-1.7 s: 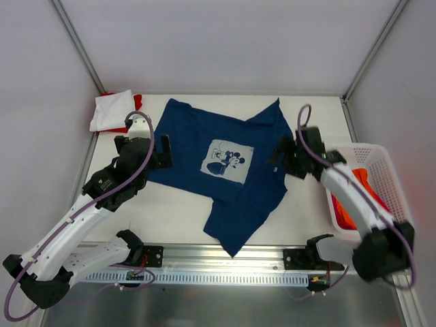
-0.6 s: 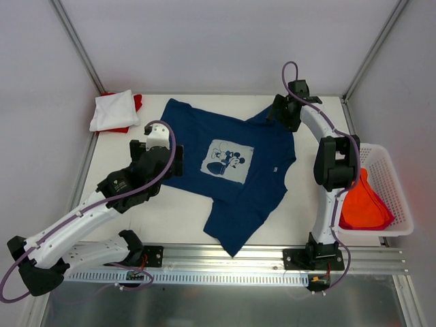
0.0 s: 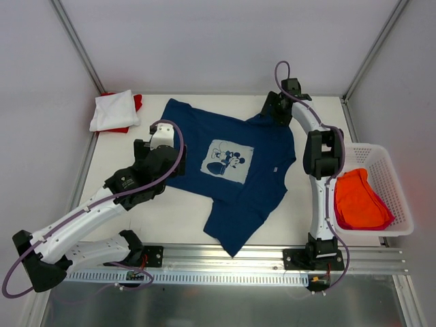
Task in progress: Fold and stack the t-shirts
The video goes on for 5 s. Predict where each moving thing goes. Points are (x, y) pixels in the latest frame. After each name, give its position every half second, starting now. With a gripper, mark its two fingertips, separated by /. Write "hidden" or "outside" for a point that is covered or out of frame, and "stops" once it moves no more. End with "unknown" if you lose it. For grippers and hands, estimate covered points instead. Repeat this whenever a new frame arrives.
robot's left gripper: (149, 154)/(178, 157) (151, 154)/(179, 158) (151, 154)/(179, 158) (152, 154)/(180, 158) (152, 154)/(180, 158) (152, 155)/(180, 158) (152, 154)/(180, 157) (152, 158)/(180, 161) (154, 160)/(182, 163) stops
robot's right gripper: (261, 117)/(276, 124) (268, 119)/(269, 119) (269, 118)/(269, 118) (261, 102)/(261, 102) (251, 100)/(251, 100) (237, 81)/(248, 90) (268, 104)/(268, 104) (281, 136)/(281, 136) (282, 135)/(282, 135) (290, 135)/(290, 135) (295, 132)/(295, 132)

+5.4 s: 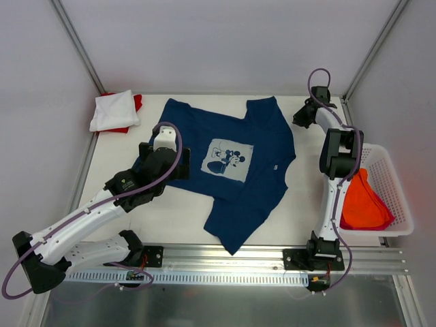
navy blue t-shirt with cartoon print: (228, 162) (228, 162) (229, 161) (232, 157) (236, 153) stops
robot's left gripper: (158, 158)/(185, 162) (160, 158)/(187, 161) (159, 158)/(187, 161) (158, 159)/(185, 161) (160, 158)/(187, 161) (158, 148)/(185, 148) (157, 185)/(179, 179) (164, 187)/(184, 181) (164, 190)/(183, 185) stops
robot's right gripper: (295, 122)/(295, 122) (284, 122)/(284, 122) (281, 139)/(281, 139) (287, 128)/(287, 128) (283, 112)/(286, 115) (277, 94)/(296, 106) (280, 202)/(299, 214) (264, 223)/(288, 228) (244, 213)/(267, 220) (248, 230)/(270, 239) (258, 221)/(277, 232)

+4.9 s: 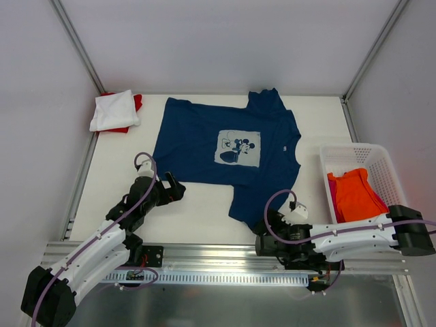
robot's left gripper: (164, 191)/(184, 187) (165, 192)/(184, 187) (165, 192)/(184, 188) (165, 193)/(184, 189) (142, 190)/(163, 179) (149, 201)/(168, 188) (144, 204)/(163, 190) (150, 195)/(167, 180) (160, 190)/(161, 188) (160, 190)/(160, 190) (159, 183)/(160, 182)
robot's right gripper: (256, 224)/(276, 234) (249, 218)/(270, 226) (243, 217)/(248, 218) (244, 227)/(244, 227) (268, 230)/(268, 231) (275, 225)/(276, 225) (276, 223)/(277, 223) (279, 223)/(279, 223) (281, 223)/(281, 223) (282, 220)/(282, 220) (286, 207)/(286, 207)

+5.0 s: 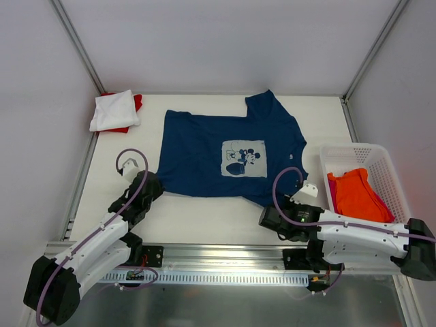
navy blue t-shirt with cartoon print: (236, 156) (235, 151) (235, 149) (234, 146) (234, 144) (234, 142) stops
robot's left gripper: (159, 182)/(160, 182) (158, 173)/(158, 173) (158, 171)/(158, 170) (156, 164)/(156, 163) (158, 161)/(159, 160) (165, 148)/(166, 148) (163, 146)/(164, 146) (160, 138)/(168, 133) (160, 144)/(178, 133) (154, 119)/(173, 109) (161, 115)/(178, 106)
robot's right gripper: (285, 208)/(285, 208) (284, 185)/(284, 186) (276, 168)/(276, 168) (276, 153)/(276, 153) (277, 144)/(277, 144) (284, 135)/(285, 135) (281, 135)/(281, 135) (279, 133)/(279, 133) (273, 124)/(294, 129) (276, 95)/(297, 102) (283, 93)/(293, 106)

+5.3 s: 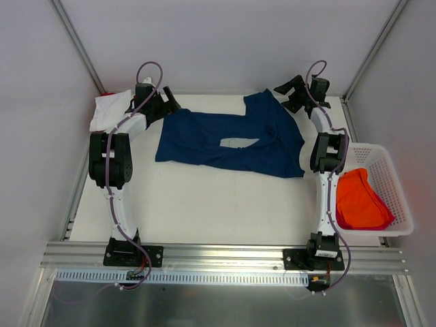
robot's left gripper: (163, 115)/(180, 106) (163, 114)/(180, 107) (163, 118)/(180, 111) (162, 117)/(179, 110) (149, 122)/(166, 112) (147, 117)/(156, 103) (158, 112)/(165, 98) (169, 112)/(176, 101) (173, 112)/(173, 112) stops
robot's right gripper: (275, 90)/(283, 103) (277, 84)/(285, 96) (262, 87)/(269, 98) (262, 100)/(262, 100) (265, 101)/(265, 101) (267, 105)/(267, 105) (267, 104)/(267, 104) (272, 105)/(272, 105) (272, 105)/(272, 105) (277, 97)/(277, 97) (280, 107)/(280, 107)

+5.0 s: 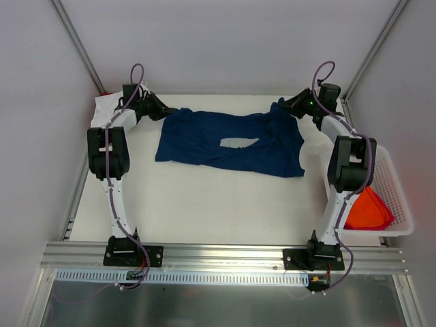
navy blue t-shirt with cartoon print: (234, 140) (233, 144) (233, 148) (232, 152) (231, 155) (231, 155) (231, 155) (231, 155) (231, 155) (232, 153) (232, 148)
robot's left gripper: (174, 112)/(174, 111) (173, 119)/(173, 119) (169, 131)/(169, 130) (166, 139)/(166, 139) (160, 145)/(161, 144) (149, 151)/(163, 141) (141, 137)/(158, 128) (151, 130)/(171, 125) (161, 154)/(179, 151) (159, 160)/(178, 158) (159, 162)/(178, 161)
robot's right gripper: (280, 104)/(280, 104) (283, 112)/(283, 112) (280, 137)/(280, 137) (277, 153)/(277, 153) (277, 164)/(277, 164) (275, 169)/(281, 176) (273, 168)/(284, 180) (287, 164)/(287, 164) (278, 168)/(278, 168) (276, 151)/(276, 151) (261, 116)/(261, 116)

